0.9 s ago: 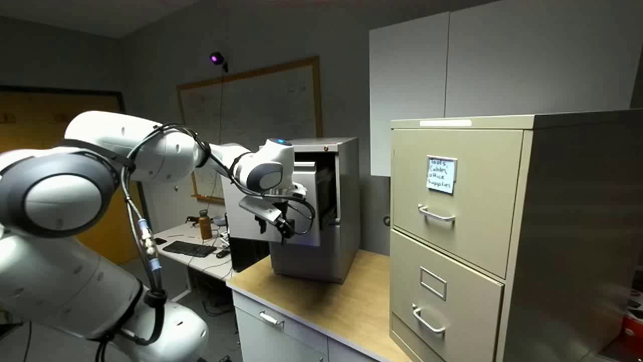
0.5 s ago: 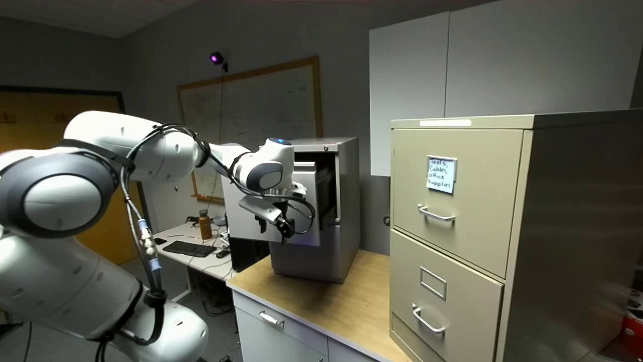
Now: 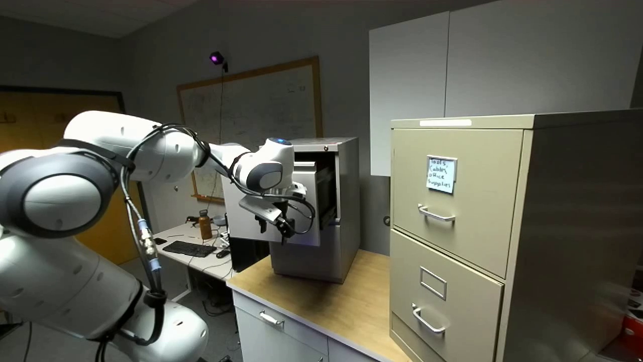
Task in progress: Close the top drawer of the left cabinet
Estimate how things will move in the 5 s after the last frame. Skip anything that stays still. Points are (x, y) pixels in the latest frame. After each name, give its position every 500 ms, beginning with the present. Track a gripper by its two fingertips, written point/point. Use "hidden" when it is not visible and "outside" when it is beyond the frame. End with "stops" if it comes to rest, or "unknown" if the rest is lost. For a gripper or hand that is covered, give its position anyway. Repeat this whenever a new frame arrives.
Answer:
gripper: (284, 244)/(264, 233) (284, 244)/(265, 233) (285, 242)/(266, 232) (285, 241)/(266, 231) (285, 241)/(266, 231) (282, 241)/(266, 232) (273, 237)/(269, 235) (269, 231)/(269, 230) (269, 229)/(269, 229) (263, 216)/(263, 216) (263, 205)/(263, 205)

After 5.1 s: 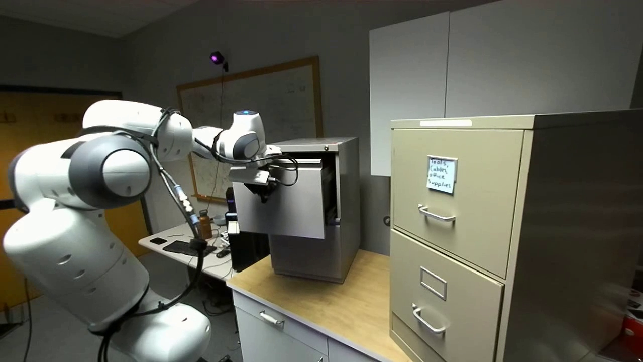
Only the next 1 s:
gray cabinet drawer: (284, 199) (291, 193) (297, 188)
gripper: (265, 202)/(265, 202) (276, 193)/(276, 193) (284, 195)/(284, 195)

